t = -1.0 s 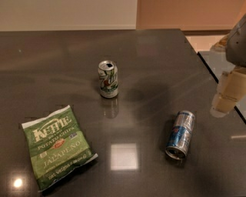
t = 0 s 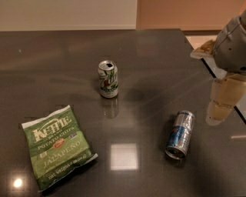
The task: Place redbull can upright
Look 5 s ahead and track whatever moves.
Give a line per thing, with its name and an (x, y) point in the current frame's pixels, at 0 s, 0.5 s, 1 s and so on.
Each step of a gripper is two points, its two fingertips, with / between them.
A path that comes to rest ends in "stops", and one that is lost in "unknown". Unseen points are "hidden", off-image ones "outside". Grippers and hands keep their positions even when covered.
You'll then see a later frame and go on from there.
blue and silver Red Bull can: (180, 135) (179, 135) (179, 135) (179, 135) (180, 135) (180, 135) (178, 135) (173, 129) (170, 122) (166, 115) (162, 110)
robot gripper: (191, 55)/(211, 124) (169, 72)/(208, 141) (153, 91)/(209, 158) (148, 107)/(211, 163) (143, 122)/(213, 168) (146, 127)/(206, 162) (156, 137)/(188, 153) (155, 132)/(181, 146) (153, 122)/(174, 140) (152, 107)/(168, 128) (149, 96)/(161, 120)

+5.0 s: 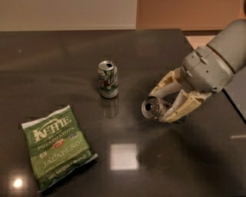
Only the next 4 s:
blue and silver Red Bull can: (162, 110) (157, 106) (155, 104) (161, 106) (166, 109) (168, 109) (169, 110) (170, 110) (170, 112)
robot gripper: (149, 96)/(161, 120) (147, 89)/(154, 114) (151, 82)/(152, 108) (160, 84)/(159, 109) (168, 87)/(164, 110) (172, 89)/(168, 110) (174, 89)/(170, 110) (175, 90)/(170, 112) (175, 92)/(171, 114)

